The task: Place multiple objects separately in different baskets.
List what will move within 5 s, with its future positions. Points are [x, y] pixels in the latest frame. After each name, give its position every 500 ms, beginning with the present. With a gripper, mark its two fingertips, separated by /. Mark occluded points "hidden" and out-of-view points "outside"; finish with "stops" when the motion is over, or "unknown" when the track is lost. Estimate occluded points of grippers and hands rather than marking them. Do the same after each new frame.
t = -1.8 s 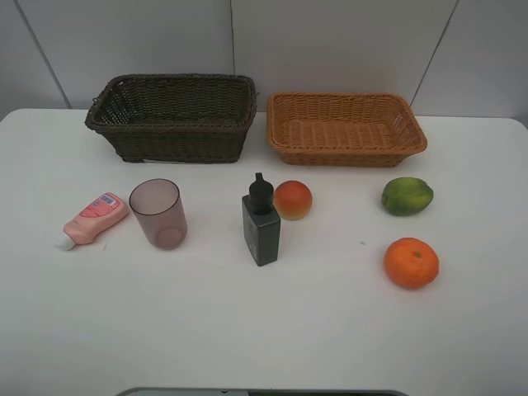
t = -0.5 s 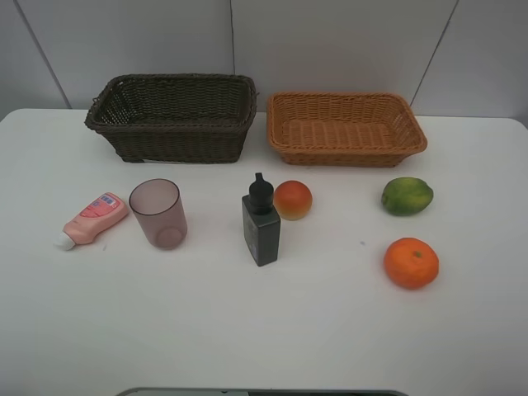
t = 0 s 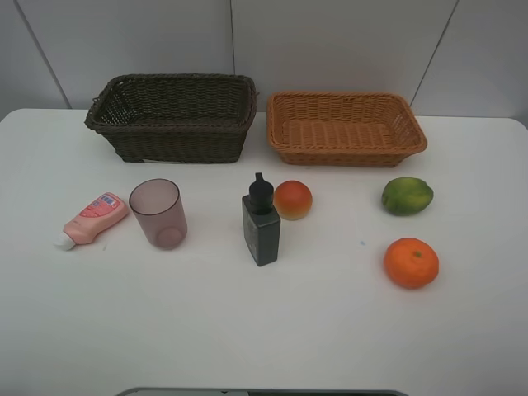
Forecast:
black robot gripper: outside outside outside outside [437, 180]/[497, 187] [415, 181]/[473, 184] [385, 183]/[441, 180] [386, 191]/[441, 185] [381, 201]/[435, 196] [380, 208]/[431, 203] [380, 210]/[431, 205]

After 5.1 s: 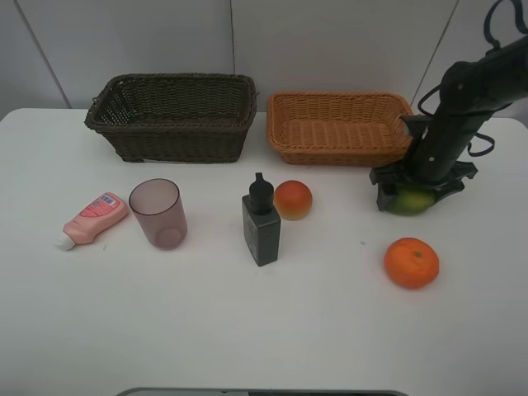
green mango: [410, 197] [414, 191] [417, 172] [375, 116] [354, 111] [346, 123] [344, 126] [338, 115] stops
black robot gripper: [380, 210]/[431, 205] [384, 204]/[436, 199] [384, 185]/[439, 185] [346, 128]/[398, 128] [329, 123]/[376, 120] [323, 132]/[366, 128] [321, 135]/[365, 131] [332, 111]/[383, 106] [358, 148]/[416, 141] [390, 238]/[455, 232] [380, 244]/[446, 246]

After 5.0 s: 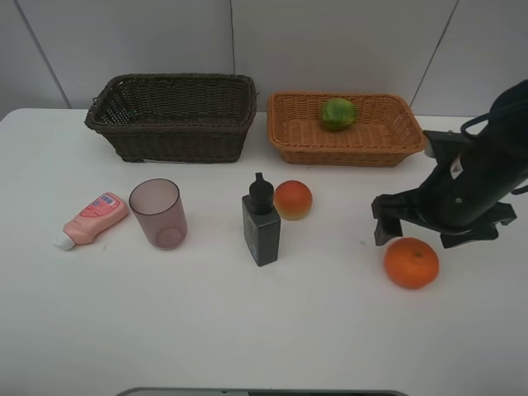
orange: [411, 263] [411, 263] [410, 264] [409, 265] [409, 265] [417, 260] [399, 200] [374, 168] [349, 135] [338, 112] [342, 106]
black robot gripper: [379, 244]/[446, 247] [377, 262]/[443, 263] [375, 275]/[438, 275] [379, 275]/[435, 274] [379, 275]/[435, 274] [385, 274]/[443, 267] [368, 218]/[427, 205] [344, 184]/[401, 171] [321, 150]/[375, 137] [310, 125]/[362, 116] [317, 117]/[364, 111]

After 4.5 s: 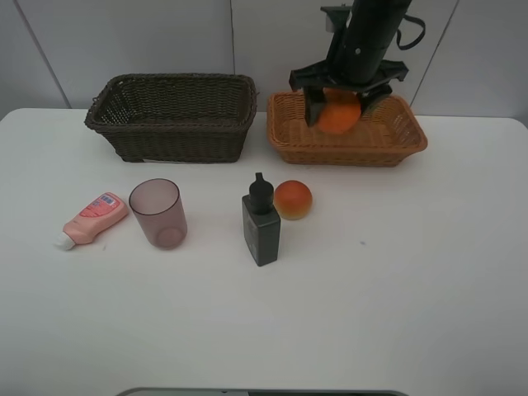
orange: [337, 112] [342, 107] [346, 101] [345, 112] [344, 132] [344, 137] [344, 137] [344, 137] [344, 137] [344, 137] hidden
black robot gripper: [310, 125]/[362, 116] [316, 117]/[364, 111] [323, 108]/[367, 105] [322, 117]/[365, 114] [322, 124]/[366, 121] [326, 111]/[377, 103] [319, 134]/[376, 118] [291, 171]/[348, 143] [292, 167]/[349, 141] [294, 155]/[348, 142] [281, 166]/[335, 166]

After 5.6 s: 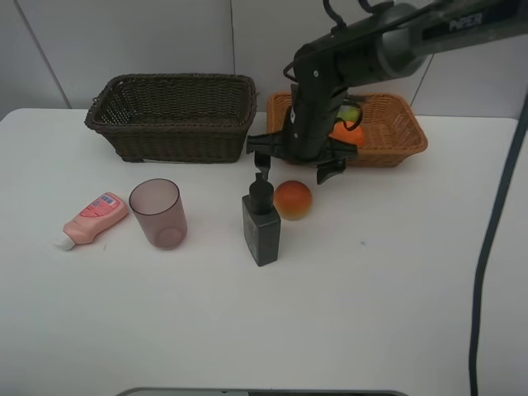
red-yellow peach: [293, 200] [293, 200] [294, 200] [301, 204] [302, 204] [310, 197] [322, 163] [339, 120] [320, 96] [308, 95] [304, 116]
black robot gripper: [263, 181]/[319, 183] [266, 190]/[322, 192] [267, 198]/[324, 200] [282, 196]/[320, 196] [284, 196]/[321, 196] [290, 190]/[328, 188] [301, 154]/[344, 151] [317, 113]/[361, 107] [302, 89]/[341, 86] [291, 89]/[328, 88] [287, 111]/[325, 109]

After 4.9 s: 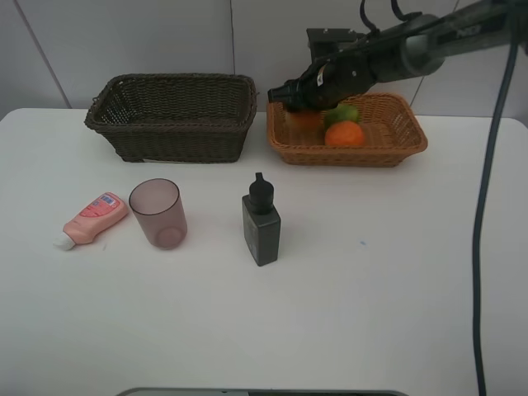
black robot gripper: [288, 111]/[323, 109] [282, 112]/[334, 110] [287, 110]/[342, 102] [281, 148]/[342, 130] [238, 173]/[309, 153] [237, 192]/[305, 172] [235, 212]/[301, 191] [236, 228]/[296, 208] [247, 230]/[285, 217] [252, 229]/[280, 217] [252, 229]/[280, 217]

